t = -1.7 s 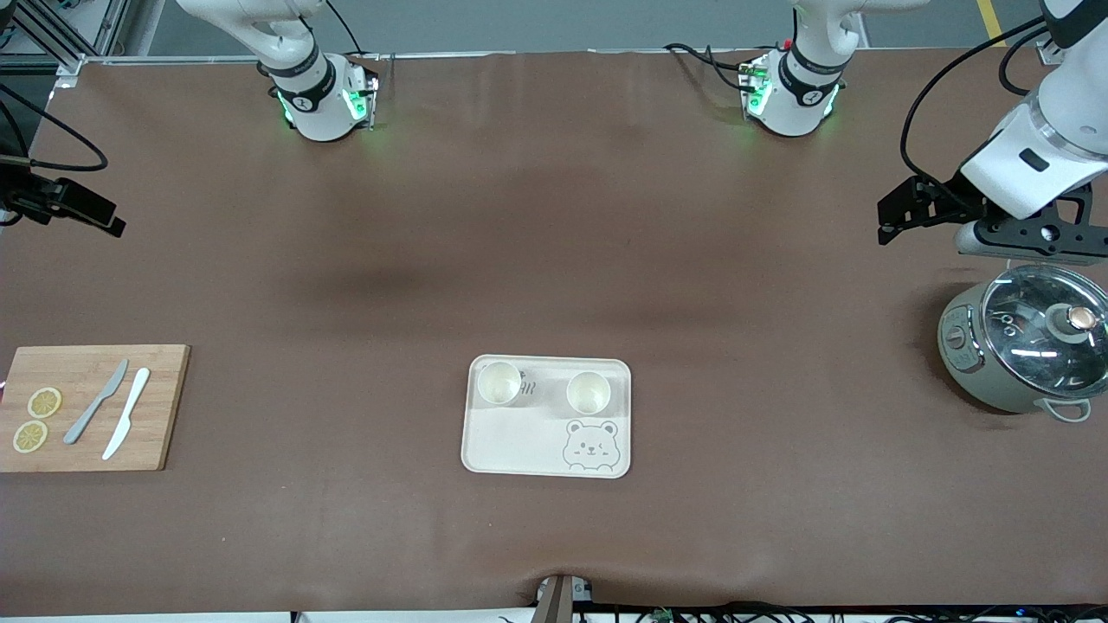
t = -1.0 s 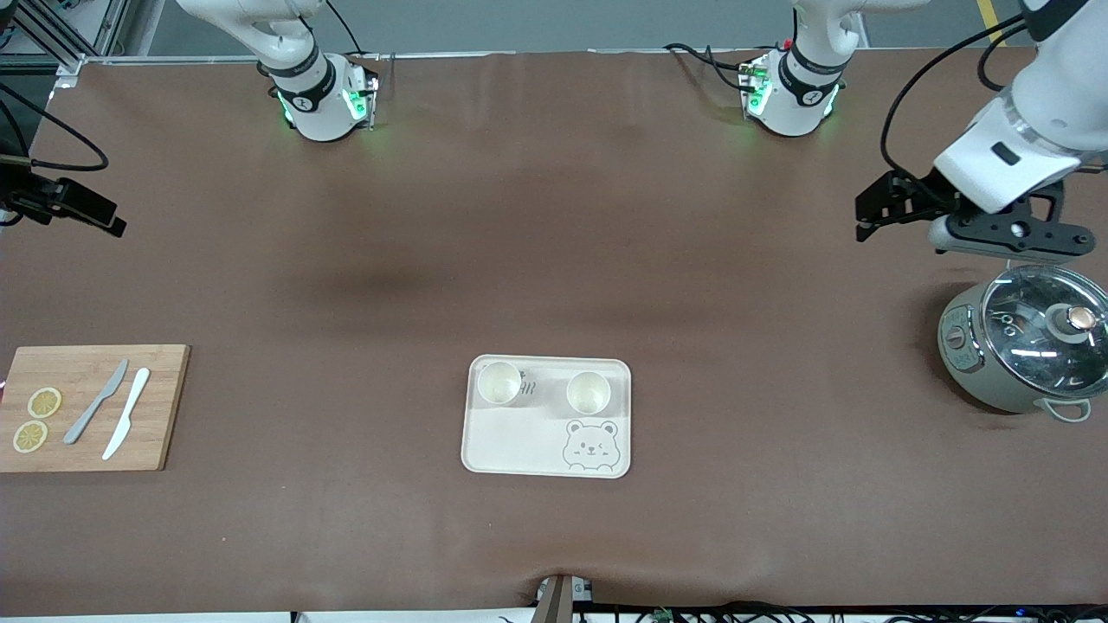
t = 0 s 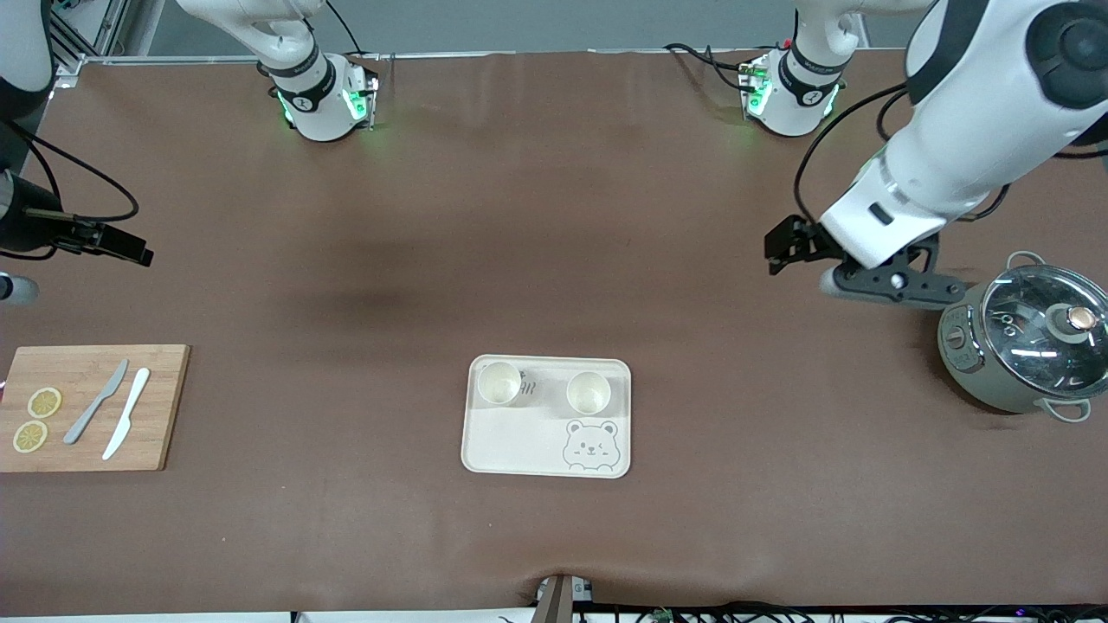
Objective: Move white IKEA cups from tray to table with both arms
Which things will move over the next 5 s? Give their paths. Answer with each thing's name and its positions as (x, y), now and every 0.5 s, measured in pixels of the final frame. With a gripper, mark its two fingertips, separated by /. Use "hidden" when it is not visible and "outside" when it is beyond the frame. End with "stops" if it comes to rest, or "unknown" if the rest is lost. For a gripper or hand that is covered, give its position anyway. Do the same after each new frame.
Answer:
robot's left gripper: (773, 270)/(841, 279) (718, 324)/(783, 331) (656, 365)/(719, 370) (610, 392)/(667, 396) (592, 390)/(647, 393) (590, 391)/(640, 394) (584, 390)/(633, 392) (579, 400)/(627, 403) (579, 401)/(627, 404) (582, 402)/(625, 404) (598, 404)/(606, 404)
robot's right gripper: (86, 248)/(149, 260) (93, 265)/(154, 277) (112, 280)/(171, 292) (155, 299)/(209, 310) (204, 305)/(251, 324) (231, 304)/(275, 328) (265, 306)/(306, 336) (297, 315)/(336, 346) (336, 315)/(371, 351) (356, 321)/(390, 358) (375, 324)/(406, 362)

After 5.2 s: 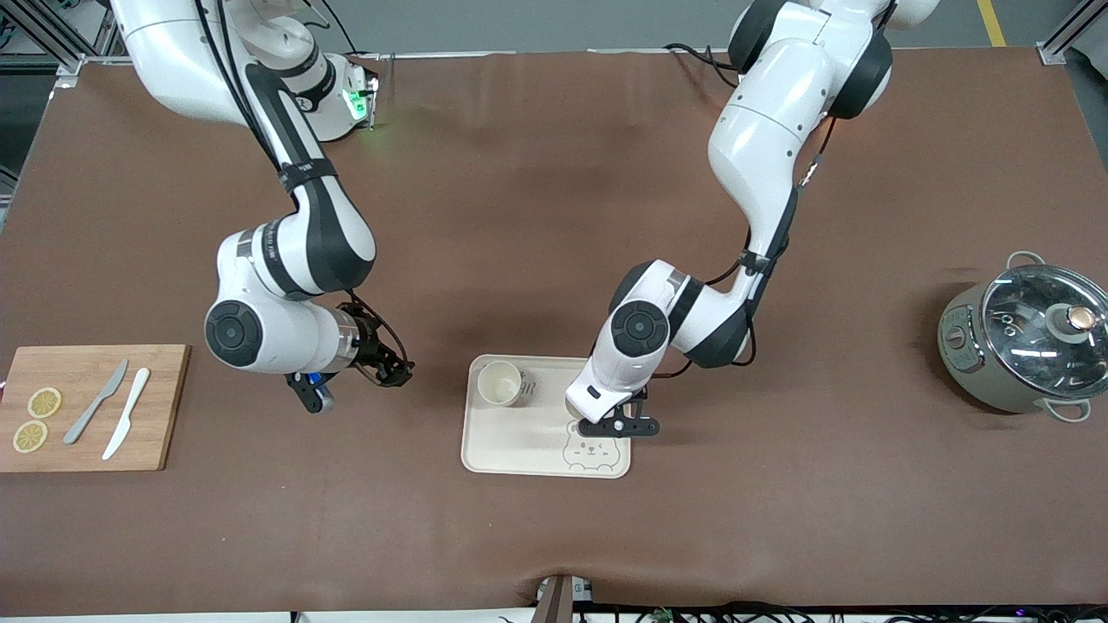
white cup: (502, 384) (502, 384) (502, 384) (502, 384) (502, 384) (502, 384) (501, 385) (481, 395) (427, 382) (378, 377) (327, 369)
white cup: (585, 396) (583, 396) (601, 393) (634, 387) (682, 367) (735, 341) (760, 321) stops
robot's left gripper: (600, 404)/(602, 404) (597, 402)/(598, 402) (601, 405)/(603, 405) (644, 397)/(646, 397) (707, 372)/(709, 372) (752, 349)/(754, 349) (776, 329)/(778, 329) (771, 319)/(773, 319) (767, 317)/(769, 317) (771, 320)/(773, 320) (767, 322)/(777, 325)
robot's right gripper: (380, 325)/(409, 365) (410, 332)/(434, 374) (445, 331)/(468, 374) (464, 339)/(485, 381) (479, 347)/(496, 382) (490, 362)/(497, 377) (494, 369)/(495, 370) (476, 379)/(476, 380) (417, 366)/(418, 367) (358, 362)/(359, 364) (311, 359)/(312, 360)

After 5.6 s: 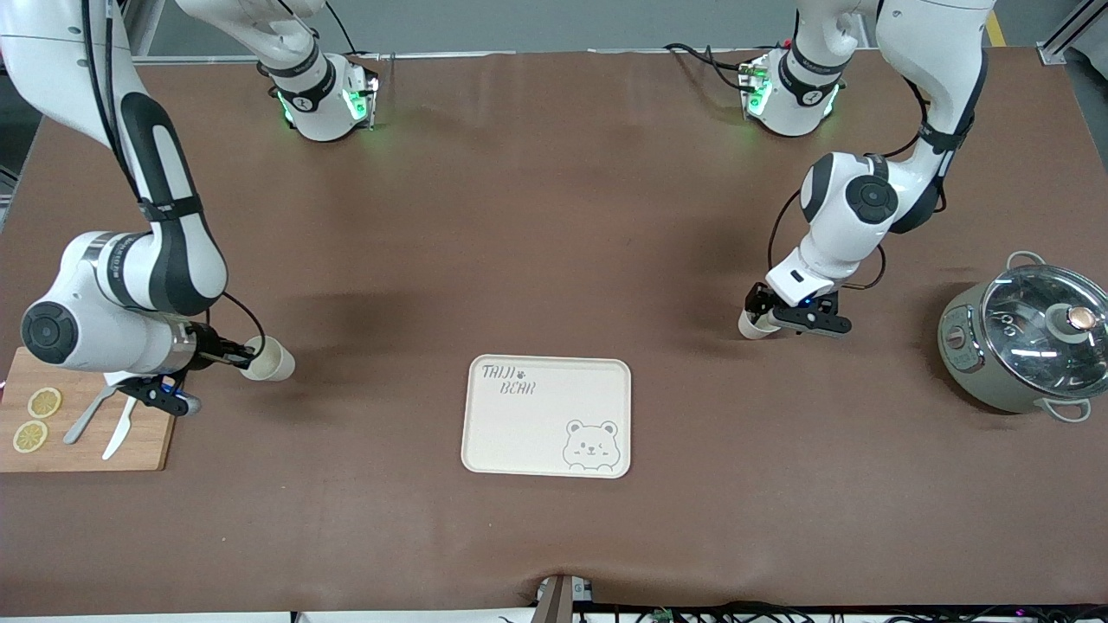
white cup: (268, 360) (252, 356) (240, 353) stops
robot's left gripper: (755, 322)/(795, 330) (755, 330)/(802, 340) (766, 327)/(817, 338) (780, 311)/(835, 320) (788, 280)/(848, 288) (828, 264)/(894, 271) (882, 264)/(951, 270) (892, 262)/(963, 269) (898, 264)/(971, 270) (894, 259)/(967, 267) (884, 267)/(955, 274)
robot's right gripper: (248, 351)/(249, 352) (232, 350)/(233, 351) (217, 347)/(218, 347) (214, 345)/(225, 348) (196, 335)/(236, 346) (185, 332)/(227, 343) (161, 334)/(205, 346) (138, 329)/(187, 340) (152, 328)/(196, 345) (136, 325)/(183, 344) (103, 312)/(155, 332)

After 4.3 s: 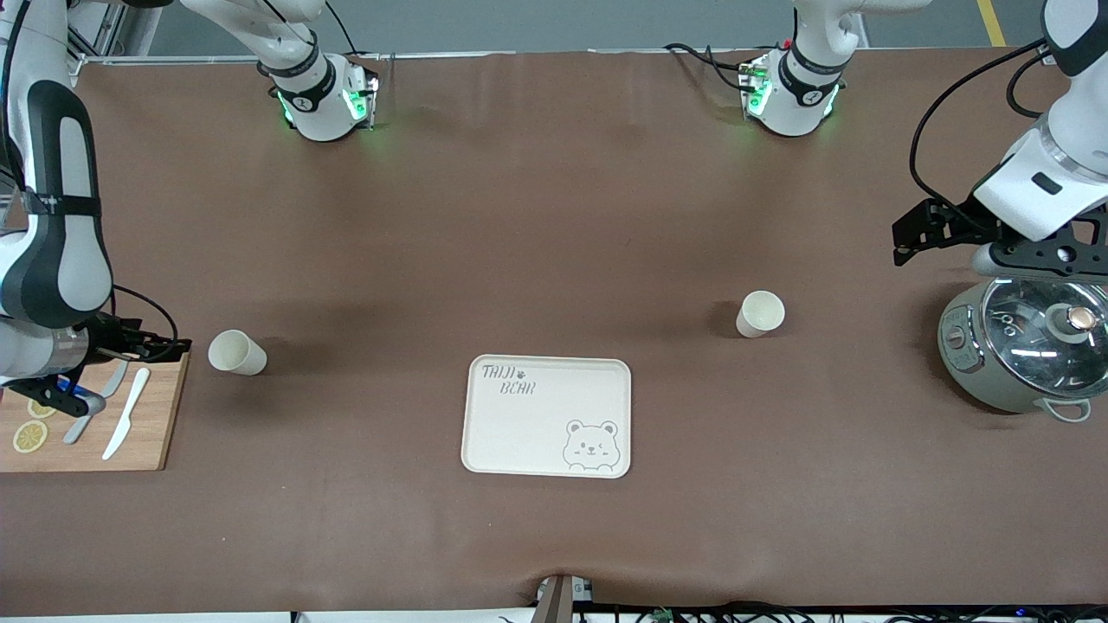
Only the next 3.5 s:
robot's right gripper: (140, 325)/(186, 344) (119, 318)/(168, 337) (93, 299)/(149, 318) (79, 288)/(138, 306) (48, 264)/(112, 277) (38, 238)/(103, 249) (42, 217)/(109, 227) (40, 221)/(107, 230)

